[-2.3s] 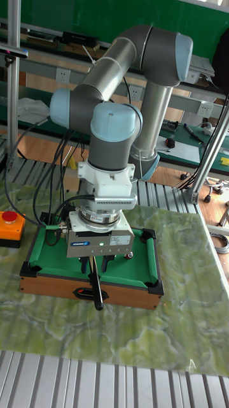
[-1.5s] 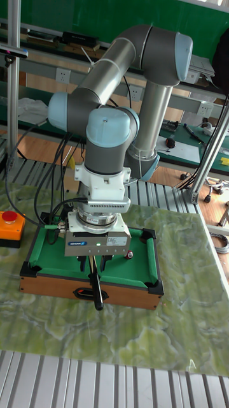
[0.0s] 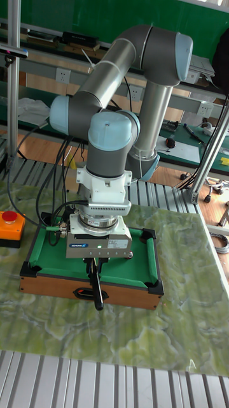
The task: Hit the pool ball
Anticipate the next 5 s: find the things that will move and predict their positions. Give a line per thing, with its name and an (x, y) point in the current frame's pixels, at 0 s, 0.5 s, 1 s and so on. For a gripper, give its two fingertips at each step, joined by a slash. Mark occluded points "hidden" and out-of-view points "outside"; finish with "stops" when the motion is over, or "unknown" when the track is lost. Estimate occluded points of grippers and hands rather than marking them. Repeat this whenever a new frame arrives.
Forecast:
wooden pool cue with black handle: (93, 261) (94, 261) (96, 261) (105, 264) (120, 270) (134, 276) (126, 278) (117, 281) (111, 282) (116, 285) (130, 294)
robot gripper: (88, 273)/(99, 273) (90, 274)/(100, 273) (92, 274)/(102, 273) (102, 278)/(112, 277) (118, 284)/(129, 283) (134, 291)/(146, 289) (125, 294)/(137, 292) (117, 297)/(129, 294) (111, 298)/(123, 296) (116, 302)/(128, 299) (131, 312)/(143, 309)

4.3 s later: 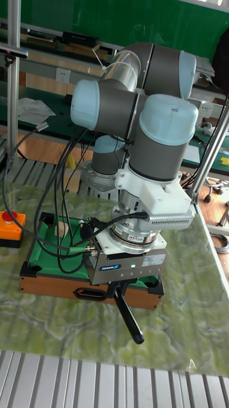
wooden pool cue with black handle: (110, 281) (125, 291) (139, 300) (153, 309) (160, 312) (167, 314) (174, 317) (185, 317) (187, 315) (188, 313) (189, 311)
robot gripper: (110, 298)/(122, 295) (125, 308)/(137, 305) (141, 318)/(152, 315) (156, 329)/(167, 325) (162, 330)/(174, 327) (169, 332)/(181, 329) (176, 334)/(187, 330) (187, 333)/(198, 329) (191, 332)/(202, 328) (193, 330)/(204, 326) (195, 328)/(205, 323)

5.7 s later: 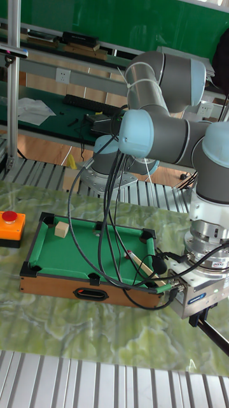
wooden pool cue with black handle: (186, 308) (182, 307) (182, 300) (183, 292) (184, 284) (186, 281) (186, 287) (183, 298) (175, 304) (172, 307) (176, 308)
robot gripper: (194, 326)/(203, 322) (191, 325)/(200, 320) (190, 319)/(200, 314) (190, 311)/(201, 306) (191, 303)/(201, 298) (194, 301)/(204, 295) (194, 306)/(204, 301) (191, 316)/(200, 311) (182, 323)/(192, 318) (178, 326)/(188, 322) (182, 327)/(192, 322)

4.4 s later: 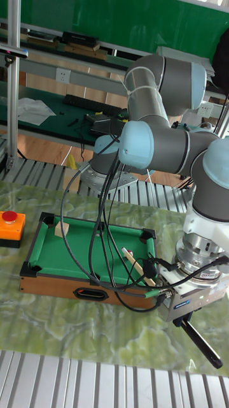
wooden pool cue with black handle: (171, 307) (175, 308) (177, 308) (179, 308) (180, 307) (182, 306) (175, 301) (165, 294) (170, 300) (179, 309) (187, 319)
robot gripper: (177, 326)/(187, 322) (181, 326)/(191, 322) (184, 326)/(194, 322) (185, 326)/(195, 321) (186, 325)/(196, 321) (188, 324)/(198, 320) (181, 320)/(191, 315) (171, 314)/(181, 309) (177, 320)/(187, 316) (188, 330)/(197, 325) (198, 340)/(207, 335)

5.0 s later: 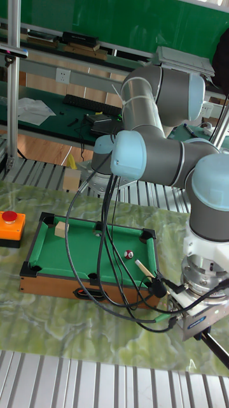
wooden pool cue with black handle: (187, 319) (186, 318) (185, 317) (184, 317) (183, 316) (182, 316) (180, 314) (175, 311) (170, 307) (162, 302) (150, 294)
maroon and white pool ball: (128, 255) (128, 255) (128, 255) (128, 255) (128, 255) (128, 255) (127, 254) (125, 251) (122, 249) (120, 247) (119, 246)
robot gripper: (198, 340)/(207, 335) (197, 338)/(206, 333) (195, 336)/(204, 331) (194, 336)/(203, 331) (192, 336)/(202, 331) (191, 335)/(201, 330) (189, 334)/(198, 329) (184, 331)/(193, 326) (178, 328)/(187, 323) (170, 323)/(179, 318) (157, 315)/(166, 311)

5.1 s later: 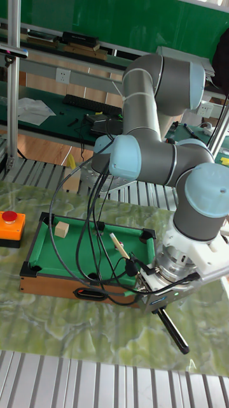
wooden pool cue with black handle: (148, 293) (168, 308) (189, 324) (188, 321) (182, 315) (175, 308) (171, 304) (169, 301) (170, 299) (170, 296) (174, 296)
robot gripper: (155, 313)/(164, 309) (176, 328)/(185, 323) (197, 343)/(206, 338) (196, 341)/(205, 336) (190, 334)/(199, 329) (184, 328)/(193, 323) (181, 325)/(189, 320) (179, 322)/(188, 317) (180, 319)/(189, 314) (182, 317)/(190, 312) (184, 316)/(193, 310)

